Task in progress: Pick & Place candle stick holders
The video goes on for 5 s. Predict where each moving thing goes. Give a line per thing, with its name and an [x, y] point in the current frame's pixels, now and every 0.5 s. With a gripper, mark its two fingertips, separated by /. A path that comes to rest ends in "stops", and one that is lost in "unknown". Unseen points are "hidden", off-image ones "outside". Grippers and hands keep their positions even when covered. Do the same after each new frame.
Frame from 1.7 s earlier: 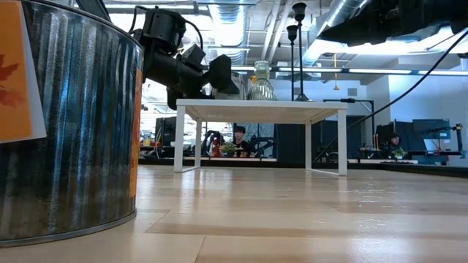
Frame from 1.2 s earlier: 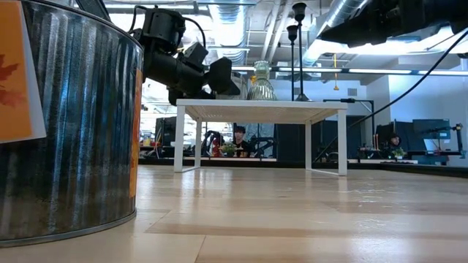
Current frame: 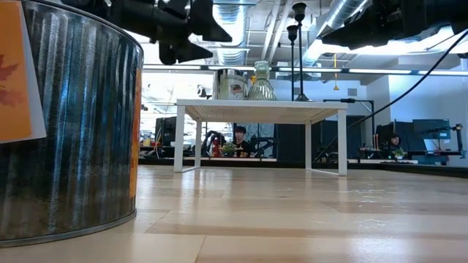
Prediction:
left gripper: [231, 39]/[212, 55] [234, 44]/[228, 62] [235, 53]/[243, 73] [244, 63]/[241, 77] [250, 71]/[239, 80] [249, 56]/[236, 59] [249, 31]/[233, 28] outside outside outside outside

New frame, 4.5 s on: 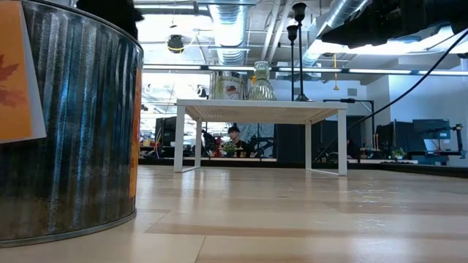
ribbed metal candle tin with orange label: [60, 121] [60, 121] [59, 121] [64, 119] [109, 116] [154, 88] [185, 76] [181, 141] [187, 150] stops
left gripper: outside outside outside [86, 33]/[75, 37] [124, 42]/[106, 44] [159, 29]/[143, 37] [183, 20]/[166, 32] [183, 60]/[150, 60] [173, 82]/[148, 78] [169, 108]/[154, 105] [165, 133]/[160, 131]
right gripper: [320, 37]/[324, 38] [320, 37]/[324, 38] [320, 37]/[324, 38] [320, 37]/[324, 38] [320, 37]/[324, 38] [320, 37]/[324, 38] [320, 37]/[324, 38] [320, 37]/[324, 38] [316, 41]/[319, 40] [294, 62]/[297, 51] [271, 84]/[274, 62]

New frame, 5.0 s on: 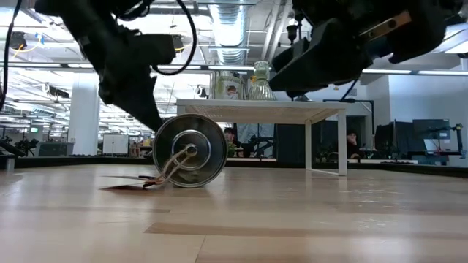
ribbed metal candle tin with orange label: [190, 150] [188, 150] [191, 150] [195, 151] [205, 151] [224, 146] [226, 137] [237, 140] [248, 141] [254, 142] [254, 142]
left gripper: [165, 134]/[161, 133] [167, 143]/[164, 139] [169, 141]/[166, 138] [168, 135]/[164, 134] [165, 136]/[161, 134] [181, 174]/[179, 170] [187, 182]/[185, 178] [192, 173]/[195, 168] [190, 170]/[194, 165] [185, 169]/[191, 163] [181, 169]/[186, 163]
right gripper: [270, 85]/[273, 63] [238, 117]/[251, 86] [214, 103]/[232, 90] [216, 94]/[236, 87] [210, 130]/[233, 117] [215, 132]/[235, 117] [197, 93]/[215, 90] [183, 91]/[202, 86] [222, 63]/[236, 56] [269, 66]/[281, 50] [315, 110]/[329, 76]

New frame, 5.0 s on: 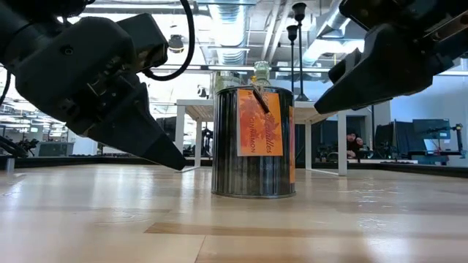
left gripper: [181, 169]/[186, 163] [188, 169]/[193, 163] [182, 178]/[188, 171] [143, 187]/[149, 178] [103, 137]/[103, 104] [82, 120]/[91, 89] [72, 115]/[84, 80] [93, 118]/[103, 87] [123, 129]/[130, 99] [143, 131]/[145, 101] [163, 125]/[157, 97]
right gripper: [315, 107]/[329, 75] [320, 140]/[326, 97] [321, 148]/[326, 100] [332, 149]/[333, 100] [310, 142]/[324, 100] [290, 134]/[315, 100] [286, 134]/[311, 103] [283, 131]/[304, 104] [290, 143]/[313, 107] [317, 135]/[339, 102] [346, 112]/[364, 95]

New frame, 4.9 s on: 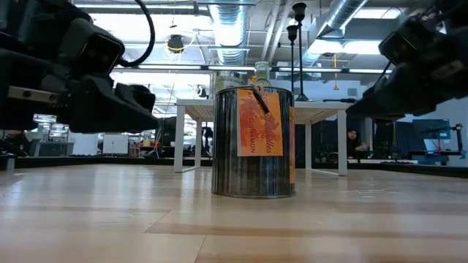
left gripper: [159, 125]/[154, 97] [181, 127]/[166, 99] [204, 128]/[178, 100] [215, 139]/[189, 113] [225, 151]/[203, 127] [237, 144]/[218, 145] [224, 149]/[219, 155] [214, 104]/[218, 127] [227, 45]/[223, 92] [247, 42]/[228, 92] [251, 56]/[227, 107]
right gripper: [346, 112]/[363, 95] [348, 110]/[364, 95] [349, 109]/[365, 95] [350, 110]/[365, 96] [349, 111]/[365, 97] [348, 112]/[365, 98] [349, 113]/[365, 98] [349, 114]/[366, 101] [350, 116]/[366, 103] [352, 121]/[368, 105] [358, 123]/[365, 107]

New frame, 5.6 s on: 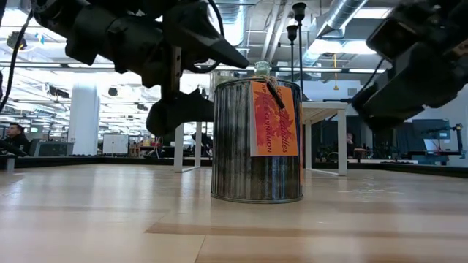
ribbed metal candle tin with orange label: [257, 141] [250, 141] [218, 141] [213, 143] [218, 145] [218, 145] [218, 145] [218, 145] [221, 145] [219, 139] [215, 133]
left gripper: [248, 64]/[228, 114] [247, 64]/[227, 113] [242, 72]/[218, 117] [242, 101]/[218, 127] [226, 91]/[210, 114] [206, 76]/[195, 101] [202, 93]/[187, 119] [203, 100]/[185, 133] [203, 104]/[195, 137] [200, 97]/[192, 126] [195, 87]/[186, 113]
right gripper: [363, 108]/[352, 102] [307, 138]/[294, 124] [235, 145]/[249, 132] [222, 143]/[236, 136] [227, 151]/[239, 143] [261, 140]/[272, 131] [318, 92]/[331, 86] [335, 88]/[348, 83] stops

